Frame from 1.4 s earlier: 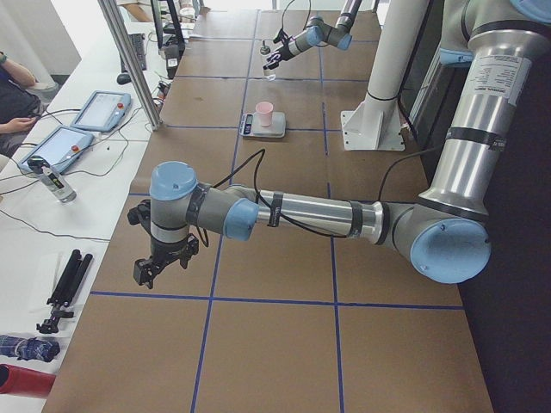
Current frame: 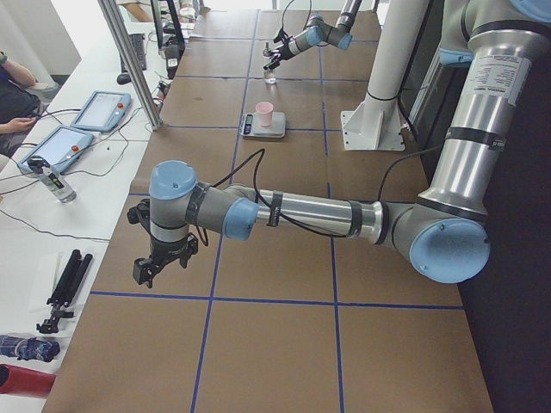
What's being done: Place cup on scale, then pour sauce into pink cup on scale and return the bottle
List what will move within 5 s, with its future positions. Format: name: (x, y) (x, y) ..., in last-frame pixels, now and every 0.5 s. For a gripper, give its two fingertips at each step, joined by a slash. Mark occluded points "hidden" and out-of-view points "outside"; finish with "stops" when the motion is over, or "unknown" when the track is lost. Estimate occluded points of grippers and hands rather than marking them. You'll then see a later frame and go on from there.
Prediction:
robot's left gripper: (150, 284)/(182, 267) (150, 284)/(182, 267) (150, 284)/(182, 267) (151, 284)/(182, 267) (151, 283)/(183, 266) (150, 282)/(182, 265) (150, 280)/(182, 263) (149, 280)/(182, 263) (150, 279)/(182, 262) (160, 290)/(191, 272) (181, 317)/(209, 295)
robot's right gripper: (266, 69)/(270, 58) (267, 70)/(271, 59) (273, 71)/(276, 60) (282, 67)/(285, 56) (291, 56)/(292, 46) (290, 45)/(292, 35) (285, 35)/(286, 24) (282, 26)/(281, 14) (282, 15)/(279, 6) (287, 8)/(283, 1) (292, 3)/outside

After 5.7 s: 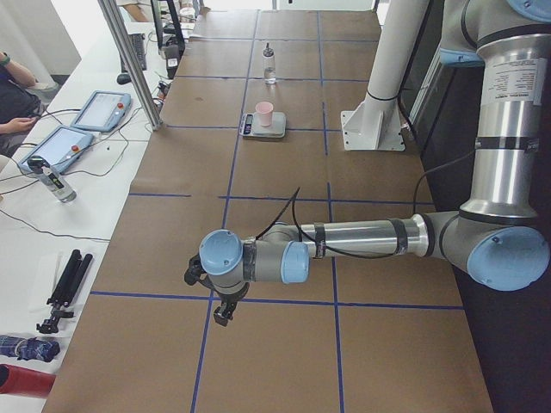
robot's left gripper: (229, 316)/(245, 287) (236, 309)/(250, 279) (240, 308)/(253, 278) (239, 307)/(252, 277) (239, 304)/(247, 273) (236, 302)/(243, 271) (233, 300)/(240, 269) stops
robot's right gripper: (292, 3)/outside (292, 4)/outside (292, 4)/outside (288, 4)/outside (278, 4)/outside (271, 4)/outside (267, 4)/outside stops

